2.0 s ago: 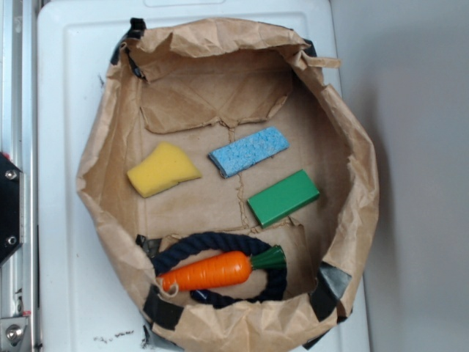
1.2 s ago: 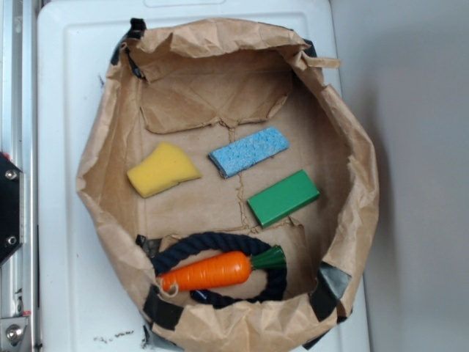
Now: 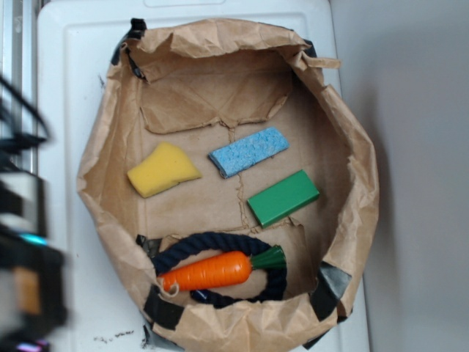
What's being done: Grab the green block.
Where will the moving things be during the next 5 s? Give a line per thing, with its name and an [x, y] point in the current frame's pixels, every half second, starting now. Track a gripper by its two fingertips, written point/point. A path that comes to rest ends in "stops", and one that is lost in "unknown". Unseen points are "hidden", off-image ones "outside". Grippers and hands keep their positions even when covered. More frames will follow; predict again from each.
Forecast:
black robot gripper: outside [165, 323]/[172, 257] [258, 312]/[256, 235] [261, 299]/[263, 218] [265, 290]/[273, 209] [263, 216]/[273, 142] [234, 209]/[245, 143] [230, 246]/[229, 180] [258, 250]/[250, 185] [280, 252]/[266, 189] [282, 253]/[267, 191]

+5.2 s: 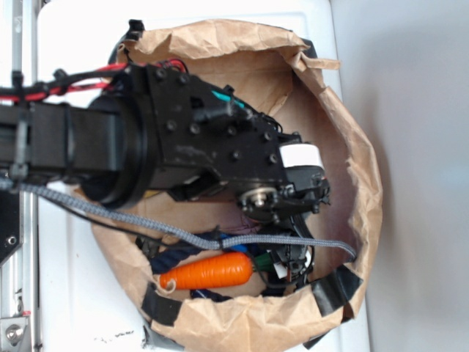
orange toy carrot: [222, 271] [230, 271] [240, 274] stops
black robot gripper: [282, 253]/[267, 191] [286, 250]/[270, 188] [292, 248]/[277, 186] [304, 233]/[287, 171] [308, 219]/[287, 159] [303, 220]/[280, 164] [302, 222]/[276, 167] [300, 224]/[275, 169] [290, 226]/[275, 170] [282, 221]/[275, 172] [282, 219]/[276, 178]

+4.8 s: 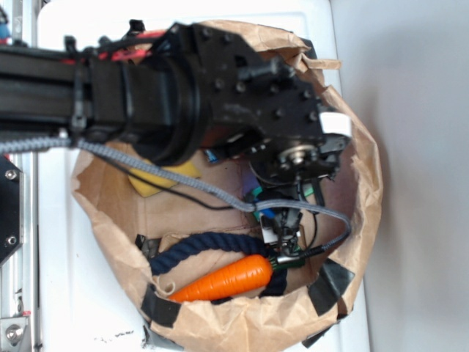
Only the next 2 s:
green block: [281, 198] [280, 199] [280, 200] [271, 201] [257, 203]
orange toy carrot: [240, 276] [238, 277] [237, 278] [234, 279] [231, 281]
black robot gripper: [282, 219]/[276, 177] [283, 219]/[276, 179] [283, 220]/[275, 181] [274, 222]/[268, 182] [259, 224]/[256, 184]

